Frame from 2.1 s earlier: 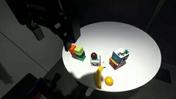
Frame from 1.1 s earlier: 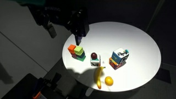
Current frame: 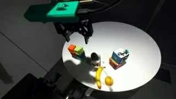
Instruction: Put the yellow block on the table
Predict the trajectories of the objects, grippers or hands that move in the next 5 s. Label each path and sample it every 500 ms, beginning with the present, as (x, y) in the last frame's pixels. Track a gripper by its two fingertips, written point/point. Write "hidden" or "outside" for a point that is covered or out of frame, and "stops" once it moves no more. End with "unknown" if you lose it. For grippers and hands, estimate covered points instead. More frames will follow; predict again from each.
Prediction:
gripper: (86, 43)/(70, 42) (88, 44)/(73, 43) (88, 46)/(74, 45) (88, 46)/(73, 45) (83, 46)/(69, 47) (81, 48)/(68, 49) (82, 51)/(71, 50) (82, 50)/(72, 49) (82, 49)/(73, 48) (83, 50)/(74, 49) (84, 50)/(75, 49)

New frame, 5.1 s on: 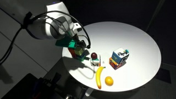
yellow-green block: (79, 51) (79, 51) (79, 51) (79, 51) (79, 51) (79, 51) (79, 51) (79, 51) (80, 51) (81, 51) (83, 54)
gripper: (84, 51)/(75, 49) (84, 50)/(75, 49) (84, 50)/(75, 49) (84, 50)/(75, 49) (83, 50)/(74, 49) (83, 51)/(74, 49) (84, 51)/(75, 50) (83, 52)/(78, 51) (82, 51)/(78, 50) (83, 50)/(78, 49) (86, 54)/(81, 53)

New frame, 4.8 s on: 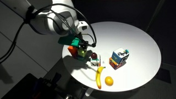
yellow-green block: (82, 52) (85, 58) (85, 61) (85, 64) (85, 66) (85, 66) (84, 67) (85, 69) stops
gripper: (85, 52)/(80, 51) (88, 57)/(83, 56) (88, 62)/(83, 60) (89, 64)/(83, 63) (88, 65)/(83, 65) (88, 65)/(82, 65) (88, 66)/(82, 66) (88, 68)/(83, 67) (89, 68)/(82, 67) (90, 67)/(80, 67) (89, 64)/(79, 64)

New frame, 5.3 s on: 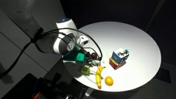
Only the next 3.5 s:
gripper: (89, 62)/(79, 61) (88, 57)/(78, 56) (85, 56)/(75, 56) (80, 56)/(70, 56) (76, 54)/(65, 53) (75, 53)/(64, 51) stops

